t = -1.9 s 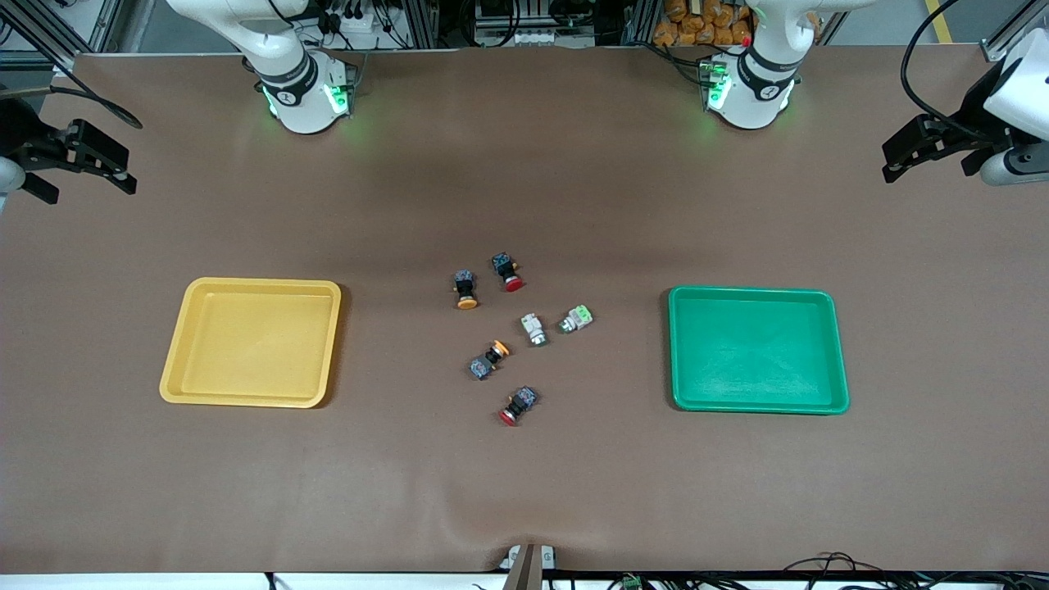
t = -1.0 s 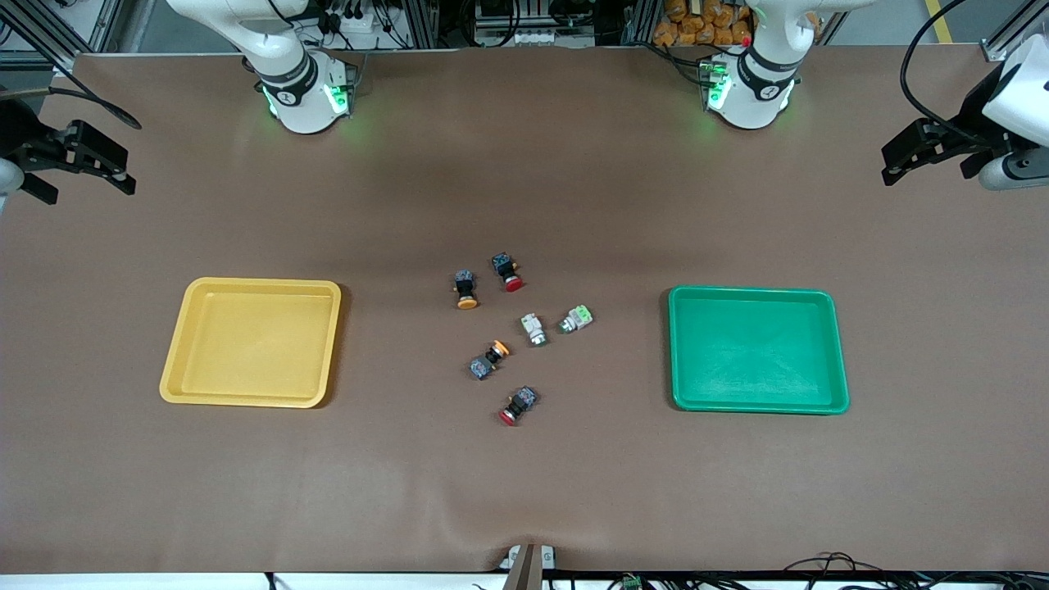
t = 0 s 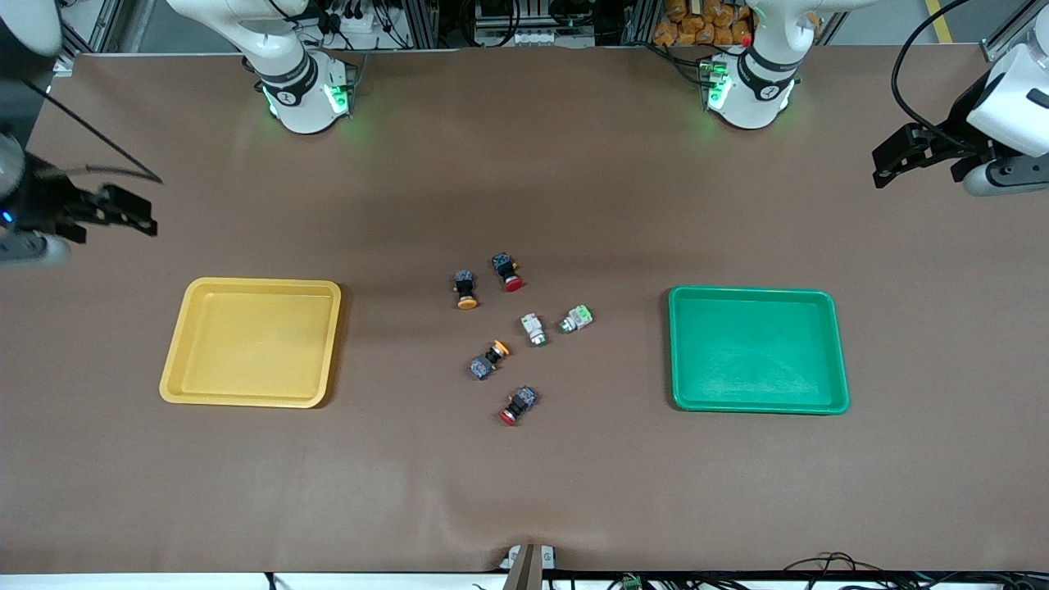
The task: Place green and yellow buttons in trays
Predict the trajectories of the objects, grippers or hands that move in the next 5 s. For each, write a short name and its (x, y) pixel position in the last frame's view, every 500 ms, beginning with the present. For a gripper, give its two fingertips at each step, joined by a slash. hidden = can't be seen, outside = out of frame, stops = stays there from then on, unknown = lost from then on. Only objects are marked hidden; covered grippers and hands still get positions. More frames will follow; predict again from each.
black button with yellow cap: (488, 359) (488, 359) (488, 359) (488, 359) (488, 359) (488, 359) (488, 359) (488, 359) (488, 359) (487, 359) (467, 358)
robot's left gripper: (880, 183)/(952, 175) (825, 201)/(893, 198) (727, 260)/(784, 258) (626, 297)/(673, 288) (575, 317)/(616, 305) (554, 327)/(593, 311) (555, 326)/(590, 308) (573, 335)/(600, 322) (663, 349)/(696, 338) (768, 341)/(801, 333) (787, 346)/(818, 340)
robot's right gripper: (88, 236)/(153, 229) (97, 258)/(159, 254) (139, 247)/(189, 261) (160, 253)/(205, 273) (226, 277)/(264, 307) (310, 298)/(340, 335) (391, 317)/(415, 357) (430, 331)/(453, 368) (467, 337)/(489, 371) (487, 348)/(504, 371) (467, 345)/(478, 360)

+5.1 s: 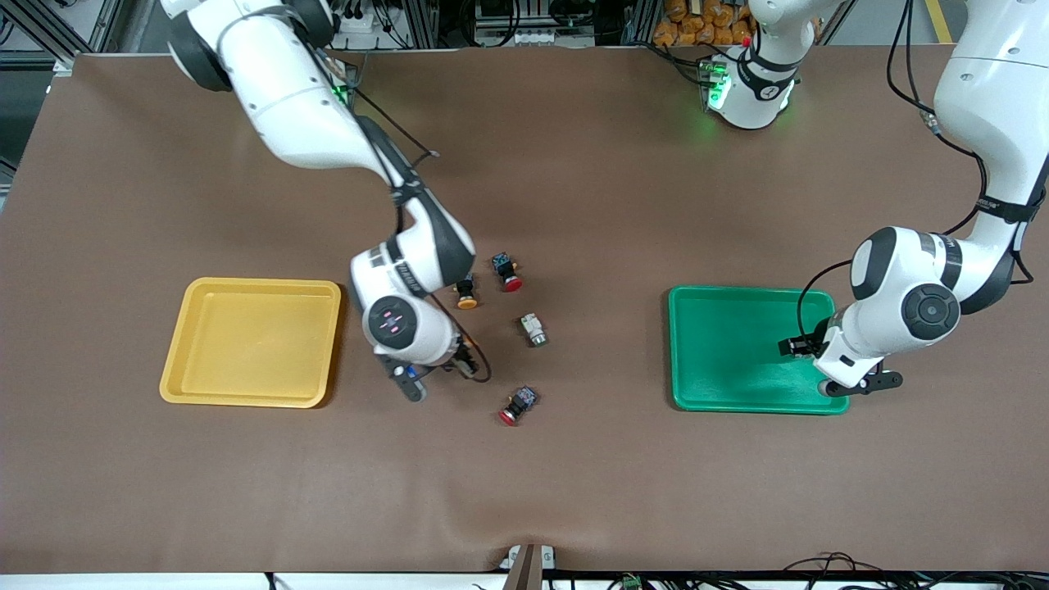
white button with green cap: (533, 329) (533, 329) (533, 329) hidden hidden hidden hidden hidden hidden (647, 381) (688, 365)
black button with yellow cap: (459, 357) (341, 351) (258, 330) (248, 329) (239, 329) (233, 329) (233, 329) hidden hidden (233, 329) (233, 329)
robot's left gripper: (788, 347)/(820, 341) (795, 352)/(843, 344) (757, 346)/(809, 336) (613, 346)/(659, 328) (553, 364)/(594, 344) (522, 345)/(561, 328) (520, 338)/(554, 323) (526, 330)/(540, 324) (588, 383)/(602, 374) (691, 380)/(706, 371) (746, 354)/(761, 347)
robot's right gripper: (456, 344)/(468, 358) (339, 346)/(356, 358) (254, 323)/(272, 329) (227, 319)/(243, 322) (225, 323)/(240, 324) (206, 321)/(243, 323) (211, 324)/(251, 323) (255, 318)/(298, 320) (306, 310)/(350, 309) (415, 301)/(457, 293) (452, 270)/(492, 261)

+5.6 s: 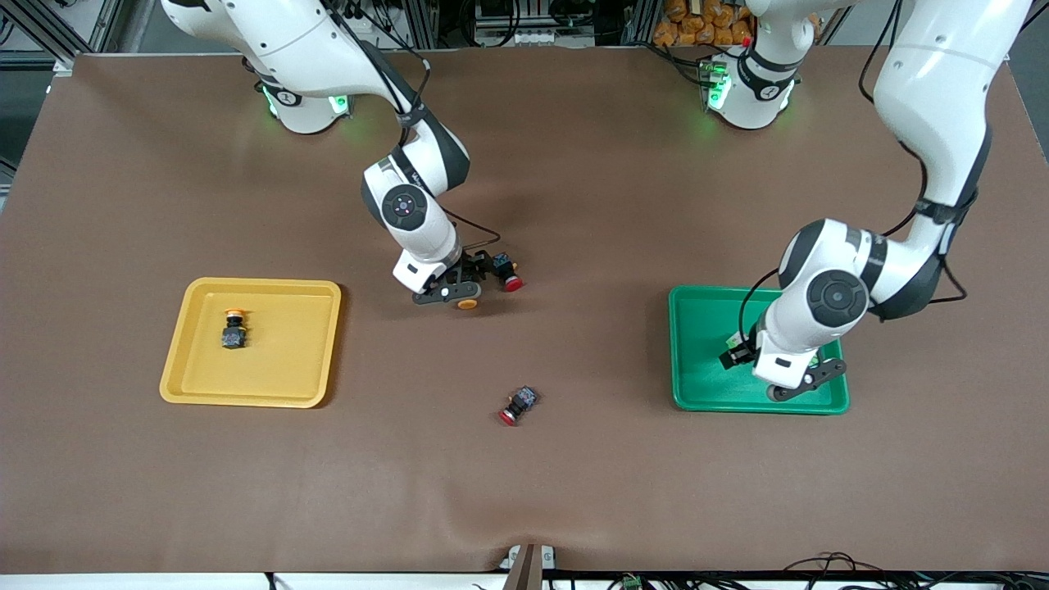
black button with yellow cap: (465, 290) (400, 307) (334, 324) (275, 334) (286, 333) stops
robot's left gripper: (734, 359)/(768, 342) (781, 341)/(831, 320) (856, 310)/(918, 298) (890, 293)/(959, 280) (897, 260)/(966, 249) (905, 252)/(976, 242) (901, 225)/(971, 216) (905, 223)/(975, 213) (898, 220)/(968, 210) (892, 203)/(961, 194) (891, 201)/(960, 193)
robot's right gripper: (444, 282)/(482, 276) (454, 284)/(471, 282) (354, 313)/(373, 314) (272, 321)/(290, 324) (282, 322)/(300, 325) (268, 330)/(306, 336) (188, 350)/(238, 359) (126, 325)/(179, 334) (51, 232)/(115, 239) (61, 196)/(127, 198) (38, 199)/(108, 201)

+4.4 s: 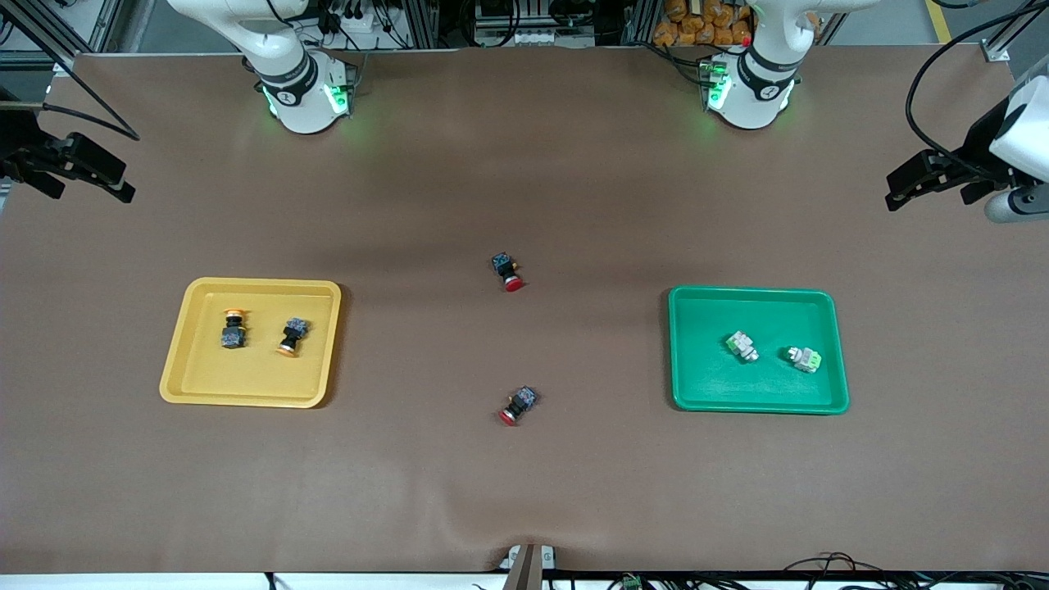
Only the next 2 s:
robot's right gripper: (64, 194)/(129, 197) (37, 197)/(107, 199) (42, 204)/(111, 205) stops

